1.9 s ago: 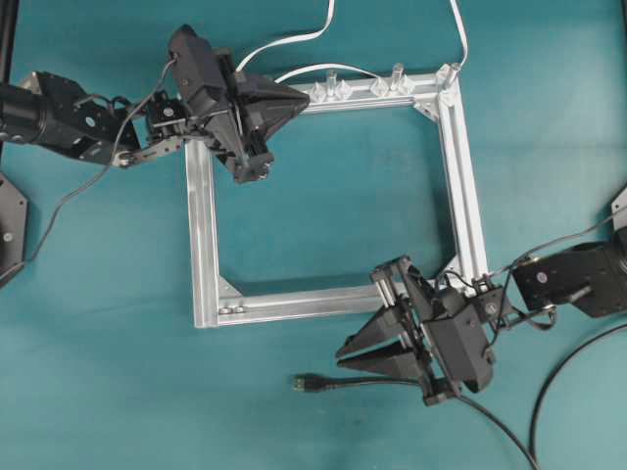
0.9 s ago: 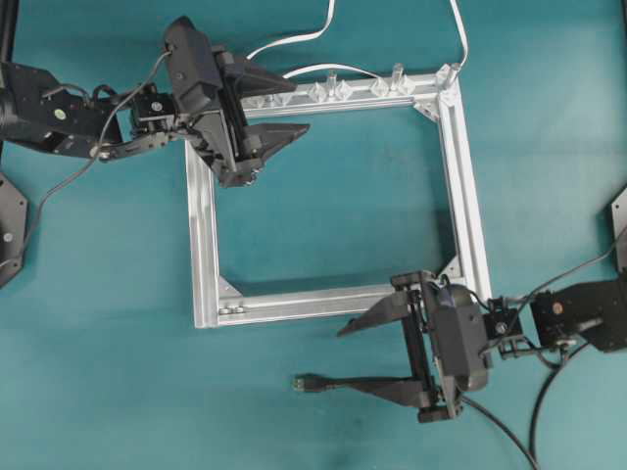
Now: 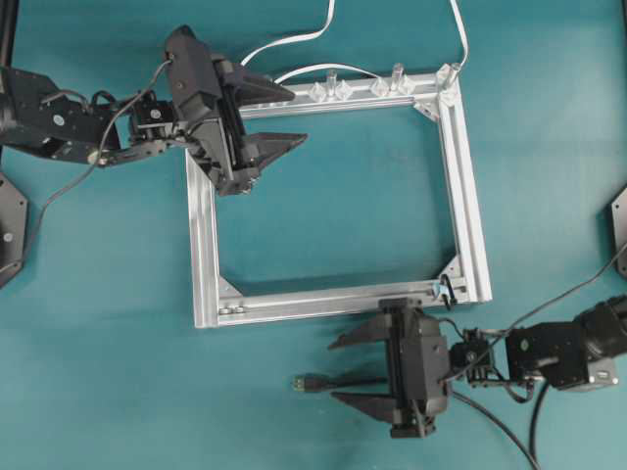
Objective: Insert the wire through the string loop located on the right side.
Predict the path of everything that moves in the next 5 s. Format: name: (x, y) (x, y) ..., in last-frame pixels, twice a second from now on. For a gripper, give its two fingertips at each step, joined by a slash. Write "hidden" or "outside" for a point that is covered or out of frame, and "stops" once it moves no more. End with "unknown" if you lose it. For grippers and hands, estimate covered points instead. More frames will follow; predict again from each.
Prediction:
black USB cable: (472, 402) (472, 402) (472, 402) (474, 402) (479, 401) (488, 402) (509, 394) (526, 380) (544, 371) (555, 370) (561, 362)
robot's right gripper: (330, 402)/(327, 345) (330, 406)/(327, 350) (328, 408)/(326, 353) (334, 391)/(333, 383) (335, 389)/(334, 381) (336, 402)/(335, 394) (353, 398)/(351, 390) (436, 372)/(434, 364) (492, 351)/(489, 343) (517, 334)/(514, 327) (507, 308)/(505, 300)

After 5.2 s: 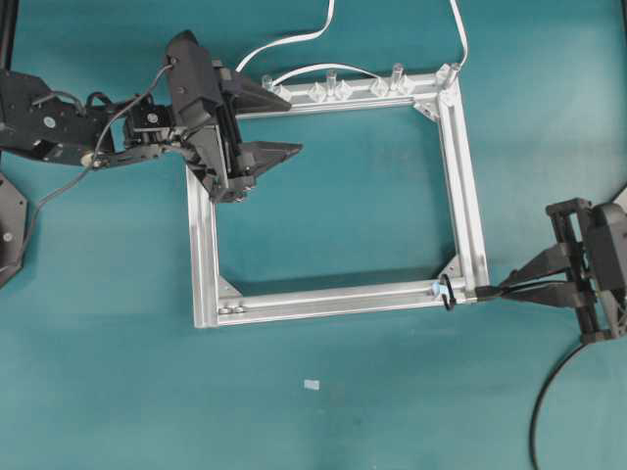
robot's left gripper: (286, 101)/(301, 153) (286, 101)/(301, 152) (287, 101)/(302, 152) (287, 100)/(302, 152) (287, 100)/(303, 152) (287, 100)/(303, 152) (288, 100)/(303, 152) (289, 104)/(303, 156) (291, 114)/(304, 166) (293, 210)/(296, 264) (289, 239)/(292, 293)
robot's right gripper: (503, 292)/(502, 285) (500, 290)/(499, 283) (500, 289)/(498, 282) (500, 289)/(498, 282) (499, 288)/(498, 281) (487, 292)/(486, 284) (454, 303)/(453, 295) (447, 303)/(446, 295) stops

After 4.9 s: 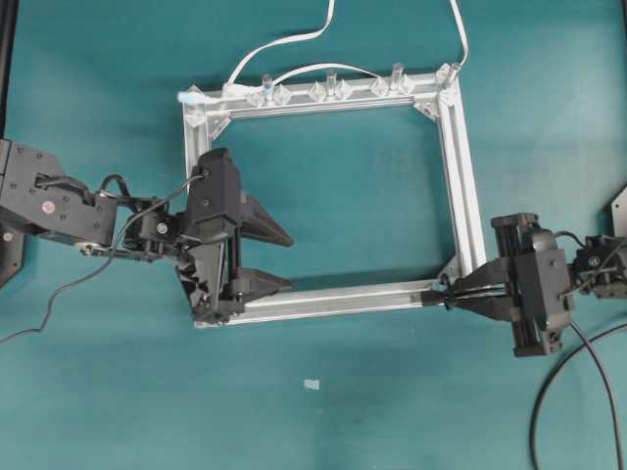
robot's left gripper: (289, 239)/(291, 293) (320, 249)/(324, 303) (395, 265)/(401, 320) (430, 277)/(436, 334) (429, 296)/(431, 314) (428, 295)/(431, 314) (429, 295)/(432, 313) (429, 296)/(432, 314) (430, 296)/(432, 314) (429, 296)/(431, 315) (403, 292)/(405, 311)
robot's right gripper: (446, 300)/(445, 292) (445, 299)/(444, 292) (444, 298)/(443, 291) (443, 298)/(442, 290) (443, 297)/(442, 289) (443, 298)/(443, 291) (445, 300)/(444, 292) (460, 321)/(452, 263) (467, 315)/(459, 258) stops

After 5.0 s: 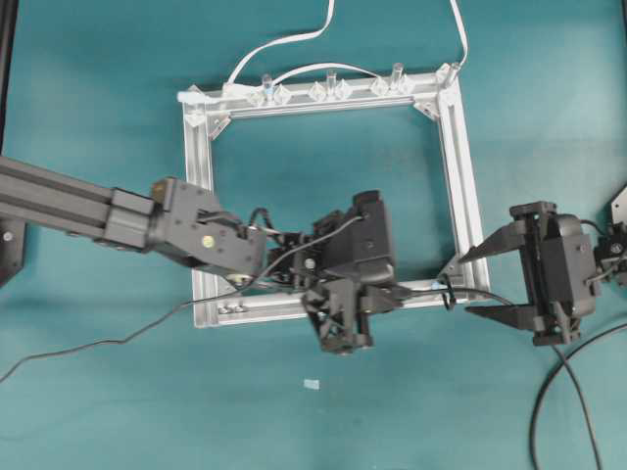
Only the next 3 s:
black USB cable: (553, 351) (502, 342) (470, 335) (456, 321) (451, 314) (451, 314) (453, 309)
robot's left gripper: (400, 291)/(402, 310) (318, 281)/(320, 299) (245, 275)/(246, 293) (190, 279)/(192, 298) (173, 290)/(174, 309) (169, 291)/(171, 309) (158, 269)/(161, 326)

